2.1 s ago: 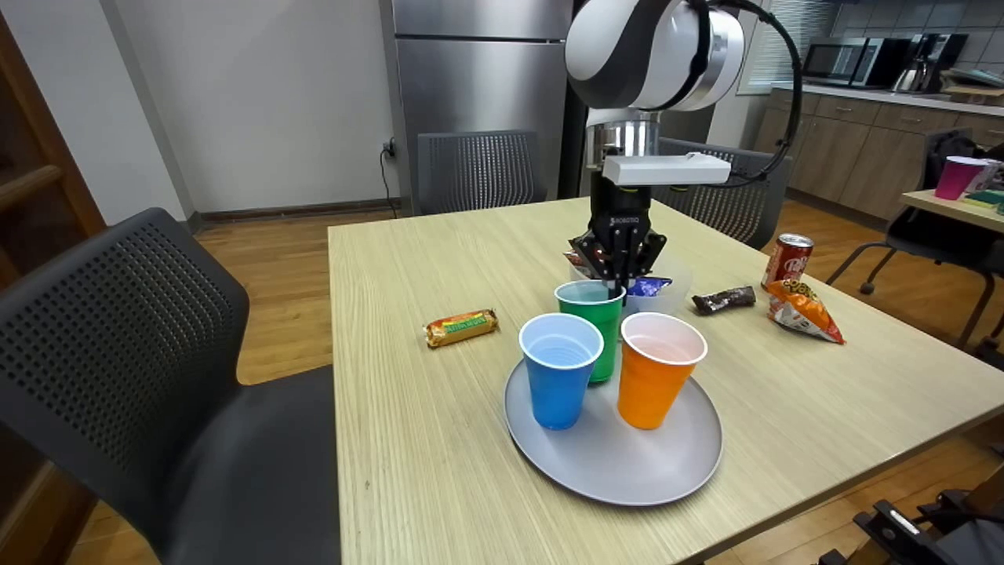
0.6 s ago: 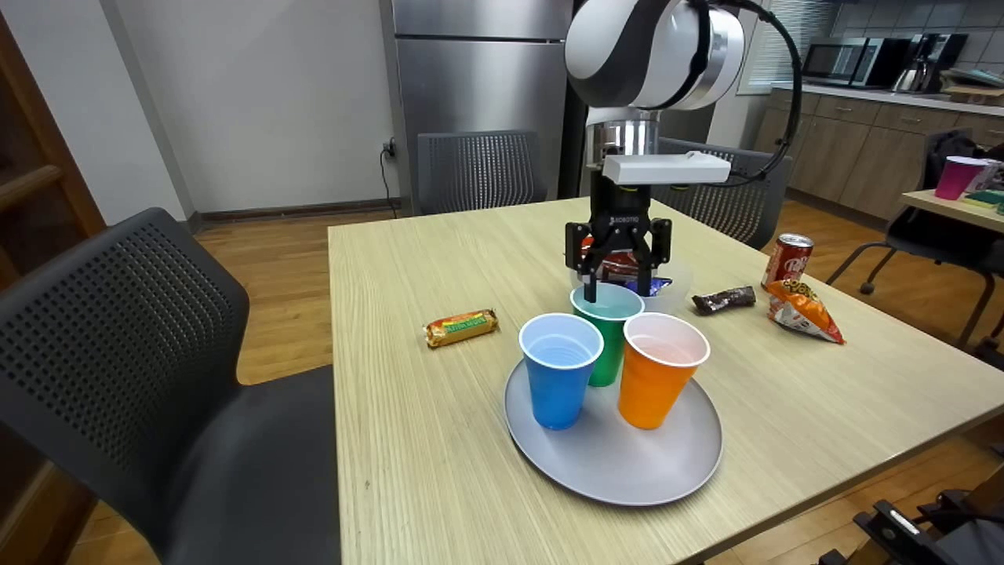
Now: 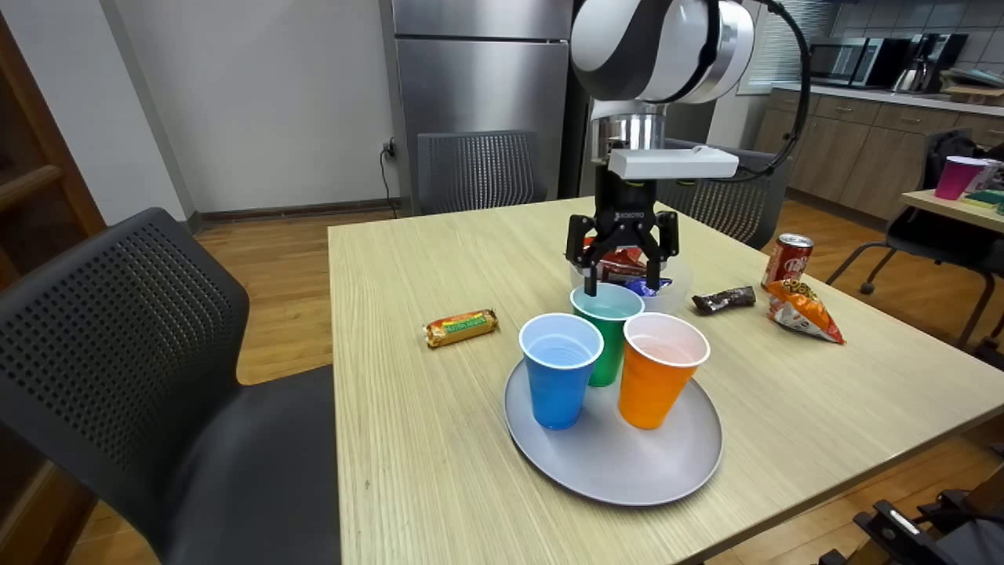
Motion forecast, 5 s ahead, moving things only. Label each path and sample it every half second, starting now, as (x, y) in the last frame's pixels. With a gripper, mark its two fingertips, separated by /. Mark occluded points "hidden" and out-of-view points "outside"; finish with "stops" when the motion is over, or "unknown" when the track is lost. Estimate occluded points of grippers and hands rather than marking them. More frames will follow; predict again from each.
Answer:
gripper: (649, 289)/(594, 296) (669, 264)/(612, 270) (714, 242)/(659, 243) (776, 235)/(723, 231) (825, 232)/(771, 226) (838, 250)/(782, 244) (835, 259)/(779, 253) (834, 260)/(779, 254) (832, 269)/(781, 265) (831, 276)/(784, 274) (831, 283)/(788, 279)

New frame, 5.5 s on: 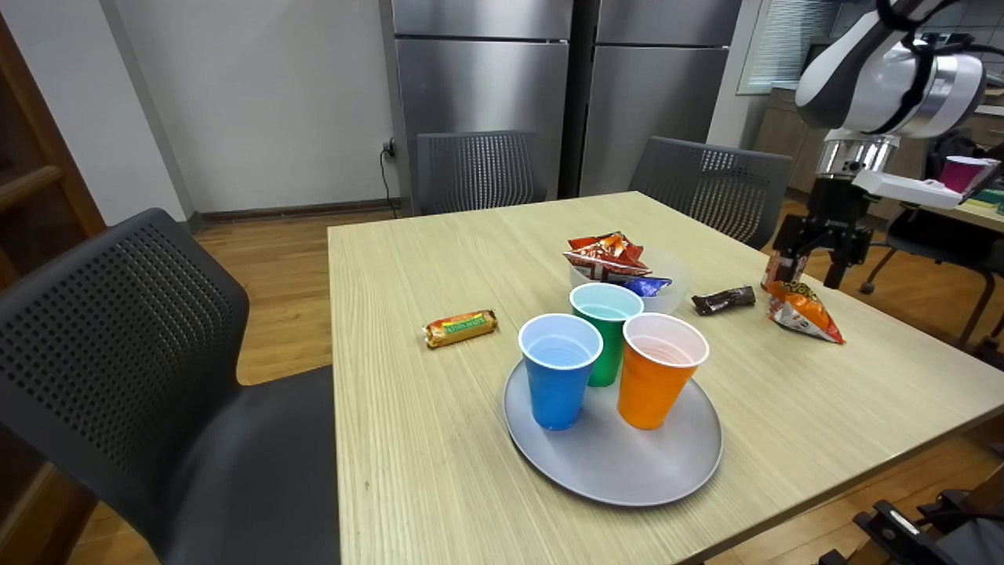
orange chip bag: (802, 312) (802, 312) (802, 312) (800, 314) (801, 314) (807, 310) (810, 304) (803, 289) (782, 273) (746, 262) (709, 251)
gripper: (828, 288)/(788, 284) (823, 290)/(783, 286) (810, 296)/(789, 294) (801, 297)/(801, 297) (802, 299)/(802, 299) (809, 296)/(809, 296) (815, 286)/(815, 286) (809, 273)/(809, 273) (792, 252)/(792, 252) (759, 234)/(759, 234) (717, 230)/(717, 230)

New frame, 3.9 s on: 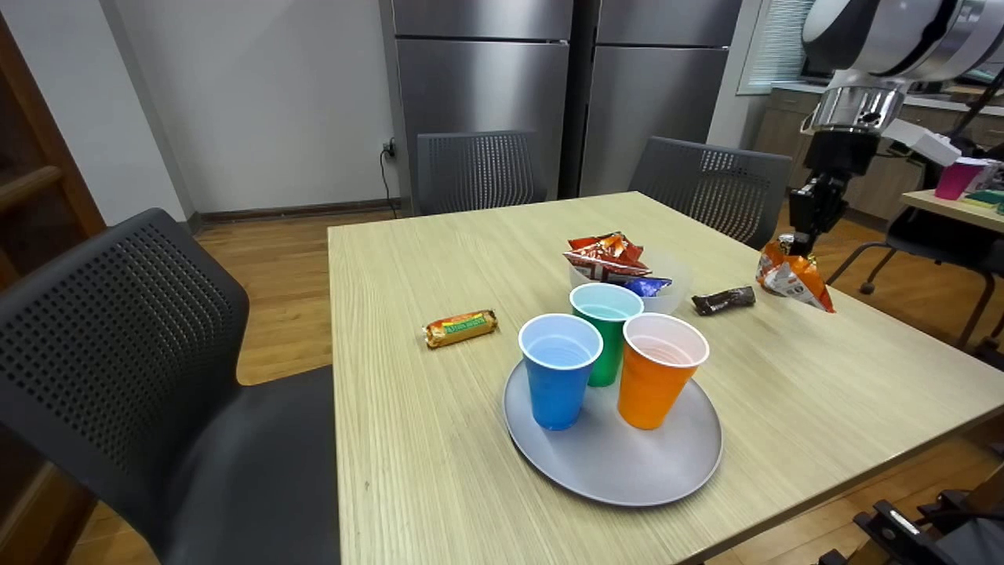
orange chip bag: (792, 276) (756, 265) (719, 254) (681, 245) (656, 247) (644, 250) (646, 255) stops
gripper: (798, 259)/(798, 259) (769, 237)/(769, 237) (729, 230)/(729, 231) (685, 225)/(685, 225) (652, 221)/(652, 221) (647, 237)/(647, 237) (656, 239)/(654, 240) (669, 233)/(653, 237) (681, 212)/(657, 219) (697, 189)/(672, 197) (703, 188)/(677, 197)

